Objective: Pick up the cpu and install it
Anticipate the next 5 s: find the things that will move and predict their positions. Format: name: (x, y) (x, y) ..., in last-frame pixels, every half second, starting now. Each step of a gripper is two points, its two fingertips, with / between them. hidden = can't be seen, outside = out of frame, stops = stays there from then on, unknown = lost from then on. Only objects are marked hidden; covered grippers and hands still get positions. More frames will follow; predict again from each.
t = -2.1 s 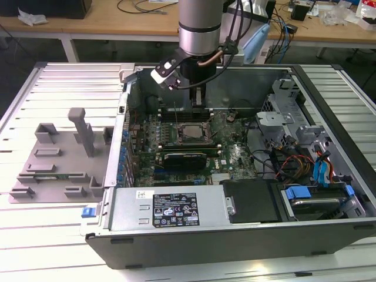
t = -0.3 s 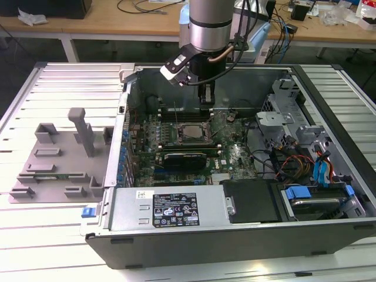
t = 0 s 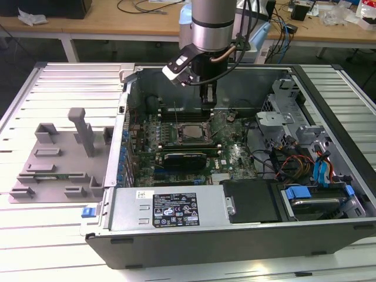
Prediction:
gripper: (206, 115)/(206, 115) (209, 115)/(209, 115) (211, 115)/(211, 115) (215, 115)/(215, 115) (219, 115)/(219, 115) (222, 115)/(222, 115) (226, 115)/(226, 115) (229, 115)/(229, 115) (233, 116)/(233, 116) (232, 120)/(232, 120) (232, 121)/(232, 121)

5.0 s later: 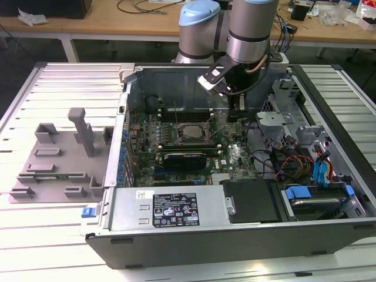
metal CPU socket load plate: (216, 123) (216, 123) (216, 123) (215, 123) (213, 123) (210, 122) (205, 124) (197, 129) (193, 131) stops
gripper: (232, 121)/(232, 121) (232, 121)/(232, 121) (231, 121)/(231, 121) (228, 121)/(228, 121) (225, 121)/(225, 121) (221, 120)/(221, 120) (216, 120)/(216, 120) (208, 119)/(208, 119) (206, 119)/(206, 119) (201, 119)/(201, 119) (200, 120)/(200, 120)

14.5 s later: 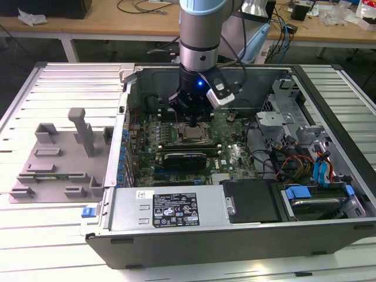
gripper: (193, 126)/(193, 126) (192, 126)/(192, 126) (191, 127)/(191, 127) (190, 128)/(189, 128) (187, 129)/(187, 129) (185, 130)/(184, 130) (183, 131)/(183, 131) (181, 133)/(181, 133) (181, 134)/(181, 134) (181, 133)/(181, 133) (181, 131)/(181, 131)

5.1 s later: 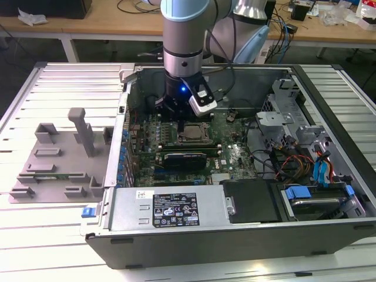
gripper: (181, 130)/(181, 130) (181, 128)/(181, 128) (182, 128)/(181, 128) (185, 128)/(185, 128) (192, 128)/(192, 128) (196, 128)/(196, 128) (196, 128)/(196, 128) (196, 126)/(196, 126) stops

